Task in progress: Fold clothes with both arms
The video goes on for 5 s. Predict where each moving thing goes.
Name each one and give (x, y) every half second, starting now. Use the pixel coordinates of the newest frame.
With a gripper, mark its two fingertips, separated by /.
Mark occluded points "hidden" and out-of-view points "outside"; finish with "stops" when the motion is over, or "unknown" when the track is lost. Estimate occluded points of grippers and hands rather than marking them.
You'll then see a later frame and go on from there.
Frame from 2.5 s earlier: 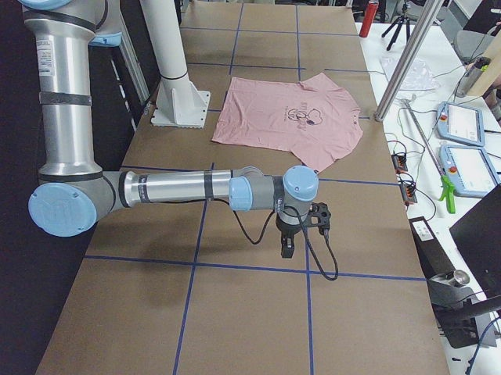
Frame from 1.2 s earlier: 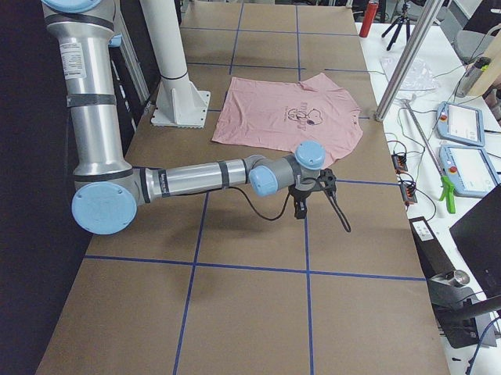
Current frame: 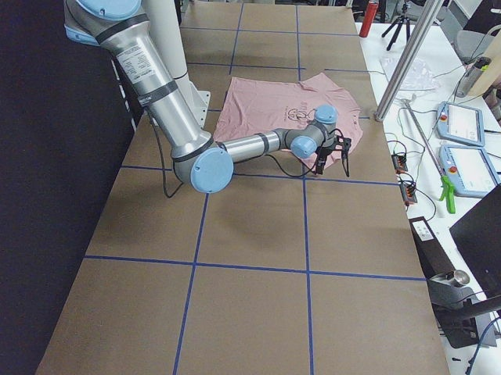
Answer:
robot's left gripper: outside outside outside outside outside outside (297, 9)/(294, 11) (309, 35)/(308, 38) (313, 59)/(313, 65) (320, 67)/(320, 74) (322, 72)/(322, 76)
robot's right gripper: (325, 160)/(321, 173) (322, 166)/(319, 176) (319, 172)/(319, 173) (319, 160)/(319, 161) (322, 140)/(322, 140) (327, 139)/(327, 139) (332, 133)/(330, 138) (333, 120)/(329, 135) (323, 119)/(319, 135) stops

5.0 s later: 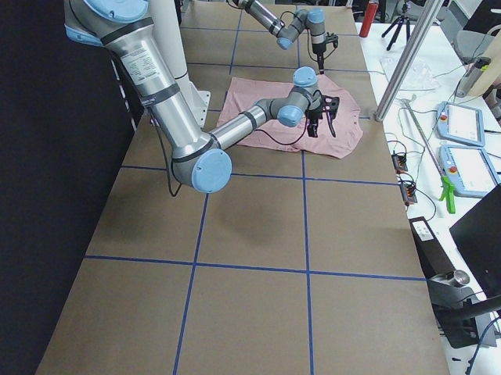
robot's left gripper: (322, 71)/(322, 76) (322, 73)/(322, 77) (324, 76)/(324, 76) (322, 82)/(322, 83) (326, 92)/(326, 92) (329, 95)/(329, 95) (325, 96)/(327, 100) (303, 84)/(303, 87) (287, 71)/(287, 72) stops
robot's right gripper: (320, 120)/(316, 137) (321, 120)/(316, 137) (320, 120)/(316, 137) (320, 121)/(315, 138) (319, 122)/(315, 138) (320, 122)/(315, 139) (319, 121)/(314, 138) (293, 107)/(286, 122) (246, 109)/(237, 123) (225, 120)/(214, 130) (221, 128)/(210, 136)

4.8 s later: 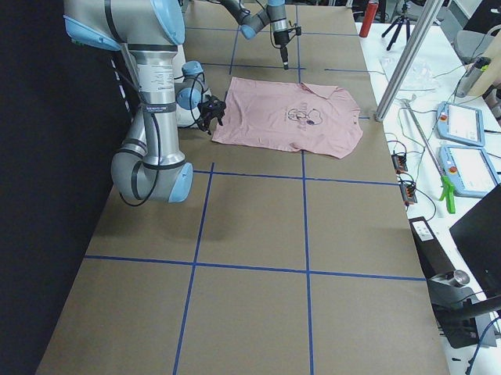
robot's left gripper: (286, 70)/(287, 72) (287, 70)/(287, 71) (287, 70)/(287, 71) (287, 70)/(287, 71) (286, 69)/(287, 71) (272, 60)/(275, 62) (251, 65)/(254, 70) (236, 73)/(239, 78) (232, 75)/(235, 80) stops
robot's right gripper: (221, 126)/(211, 135) (220, 130)/(211, 138) (220, 134)/(211, 140) (219, 137)/(211, 143) stops

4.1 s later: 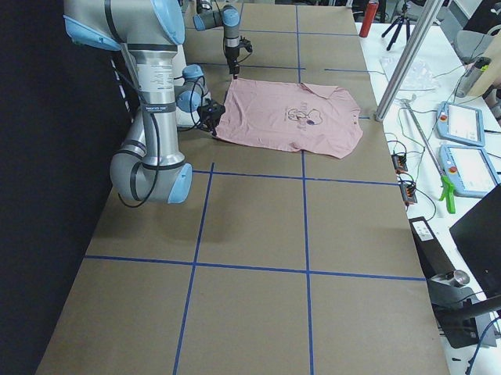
pink T-shirt: (290, 117) (290, 117) (290, 117) (290, 117) (286, 116) (282, 116) (290, 116) (301, 116) (304, 116) (307, 116) (308, 116)
robot's left gripper: (232, 76)/(235, 81) (232, 77)/(236, 82) (234, 79)/(234, 81) (232, 78)/(232, 78) (220, 77)/(220, 77) (223, 69)/(223, 69) (262, 69)/(262, 69) (288, 62)/(288, 62) (294, 59)/(294, 59) (302, 61)/(302, 61) (307, 64)/(307, 64)
robot's right gripper: (215, 135)/(215, 136) (215, 135)/(215, 135) (215, 135)/(215, 136) (215, 136)/(215, 136) (210, 133)/(210, 134) (220, 128)/(220, 128) (263, 125)/(263, 125) (297, 130)/(297, 130) (307, 131)/(307, 131) (318, 124)/(318, 125) (324, 132)/(324, 132)

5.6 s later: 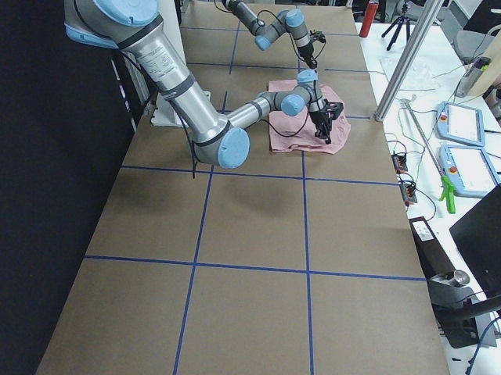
pink T-shirt: (308, 116) (308, 116) (308, 116) (308, 116) (308, 116) (308, 116) (308, 116) (308, 116) (298, 120) (280, 124) (264, 128)
robot's left gripper: (315, 75)/(315, 75) (317, 77)/(317, 78) (316, 78)/(317, 78) (313, 74)/(318, 79) (311, 71)/(317, 76) (310, 71)/(316, 76) (310, 71)/(316, 76) (310, 71)/(316, 76) (310, 71)/(316, 76) (302, 75)/(308, 78) (282, 79)/(288, 81)
robot's right gripper: (329, 143)/(329, 143) (331, 145)/(331, 146) (331, 147)/(330, 147) (332, 135)/(327, 144) (305, 131)/(297, 145) (289, 135)/(280, 148) (284, 141)/(276, 151) (280, 147)/(277, 150) (264, 145)/(264, 145) (218, 131)/(218, 131) (209, 124)/(204, 130)

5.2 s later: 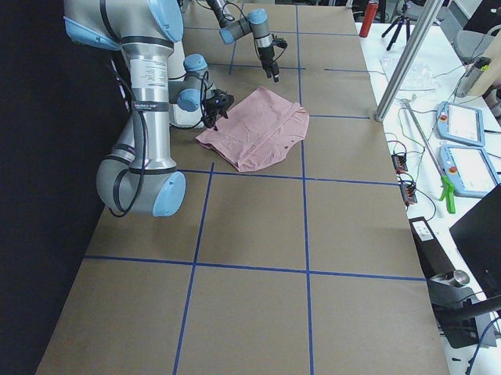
pink T-shirt: (257, 130) (257, 130) (257, 130) (257, 129) (257, 128) (268, 121) (284, 112) (292, 109) stops
robot's left gripper: (271, 79)/(278, 83) (263, 85)/(268, 90) (261, 87)/(265, 92) (261, 88)/(264, 92) (261, 89)/(261, 89) (282, 79)/(282, 79) (323, 76)/(323, 76) (335, 77)/(338, 80) (322, 68)/(325, 70) (319, 68)/(322, 70) (318, 69)/(321, 71)
robot's right gripper: (225, 120)/(216, 130) (246, 118)/(235, 133) (248, 119)/(237, 133) (249, 120)/(238, 134) (250, 118)/(239, 132) (254, 113)/(243, 127) (254, 112)/(243, 126) (255, 107)/(245, 122) (252, 103)/(241, 116) (250, 109)/(240, 118) (249, 113)/(240, 121)

